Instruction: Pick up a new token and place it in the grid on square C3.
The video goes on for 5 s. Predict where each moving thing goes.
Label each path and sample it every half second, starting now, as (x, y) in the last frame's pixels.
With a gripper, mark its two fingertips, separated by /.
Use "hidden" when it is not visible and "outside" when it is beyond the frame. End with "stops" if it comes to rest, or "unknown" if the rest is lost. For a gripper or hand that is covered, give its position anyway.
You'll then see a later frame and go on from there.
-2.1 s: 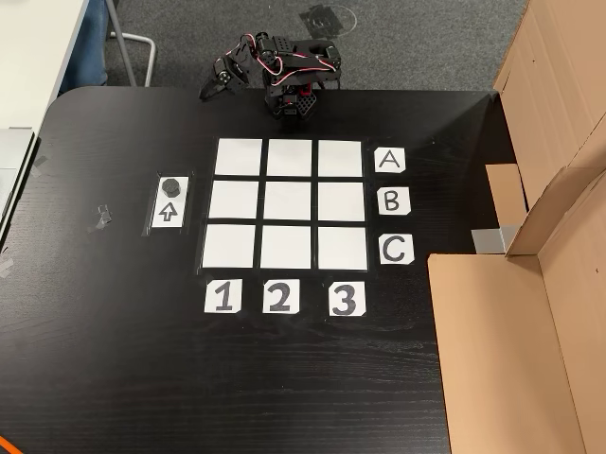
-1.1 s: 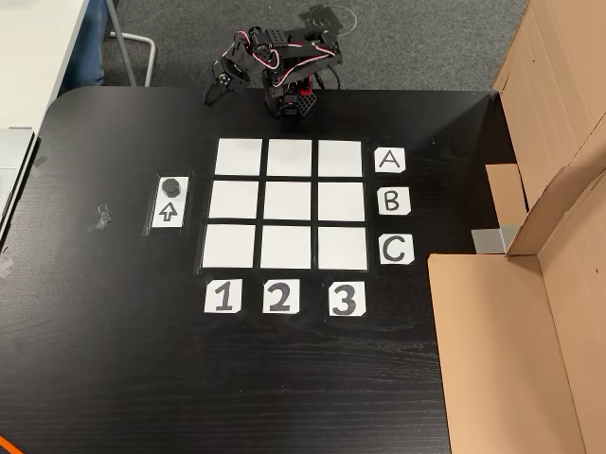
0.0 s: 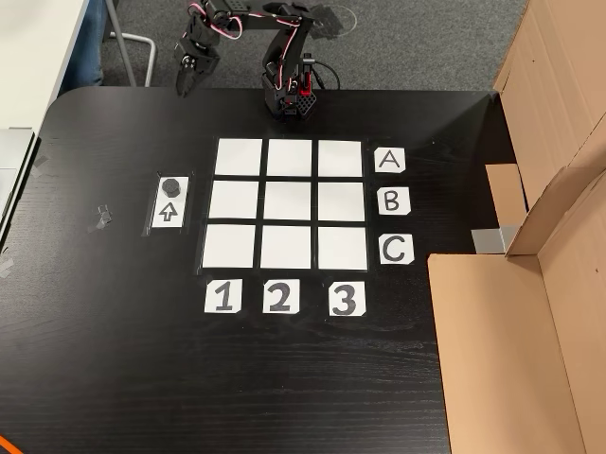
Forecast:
dark gray token: (170, 187) (170, 187) (170, 187) (170, 187) (170, 187) (170, 187) (170, 187) (170, 187) (172, 186) (174, 184) (176, 173)
gripper: (183, 98)/(182, 97) (179, 116)/(162, 117) (167, 126)/(141, 128) (152, 141)/(121, 142) (161, 159)/(123, 165) (178, 164)/(139, 176) (182, 171)/(143, 184) (183, 179)/(146, 193) (187, 184)/(154, 197) (186, 186)/(174, 191) (183, 177)/(170, 181)

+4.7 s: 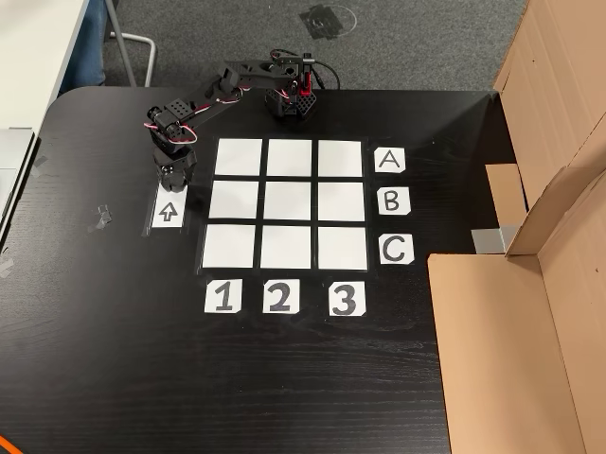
dark gray token: (175, 184) (176, 166) (200, 159) (242, 162) (282, 173) (305, 194) (325, 215) (330, 229) (337, 235) (341, 236) (347, 248)
gripper: (185, 185)/(173, 189) (185, 171)/(172, 176) (207, 163)/(196, 169) (249, 165)/(240, 172) (288, 175)/(281, 184) (310, 197)/(306, 207) (329, 214)/(326, 224) (335, 231)/(333, 240) (342, 234)/(340, 244) (345, 235)/(344, 244) (345, 234)/(341, 260)

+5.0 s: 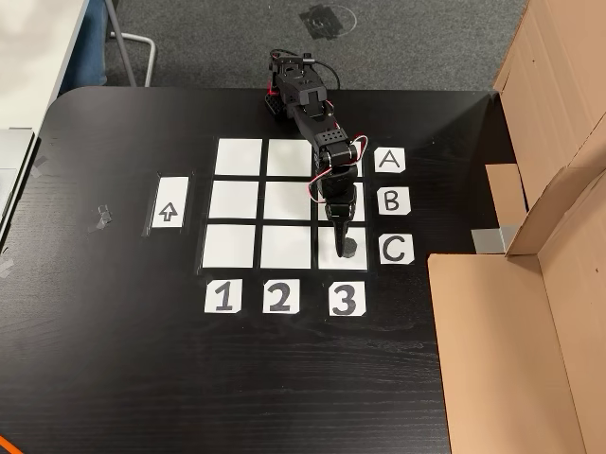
gripper: (345, 234)/(341, 260) (339, 213)/(332, 240) (297, 172)/(280, 185) (217, 120)/(193, 109) (169, 78)/(164, 71) (172, 69)/(172, 69) (188, 79)/(188, 79) (196, 93)/(196, 93) (197, 103)/(197, 103) (199, 105)/(199, 105) (203, 110)/(203, 109)

